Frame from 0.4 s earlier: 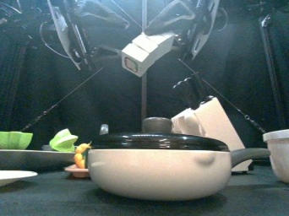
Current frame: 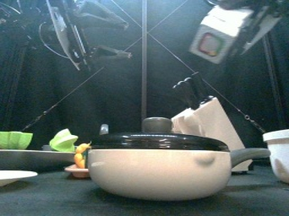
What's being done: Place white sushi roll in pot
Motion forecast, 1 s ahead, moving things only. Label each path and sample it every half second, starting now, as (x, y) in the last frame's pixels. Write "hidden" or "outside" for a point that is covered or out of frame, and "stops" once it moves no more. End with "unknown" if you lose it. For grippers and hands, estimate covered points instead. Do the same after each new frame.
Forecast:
white sushi roll: (219, 34) (286, 88) (287, 97)

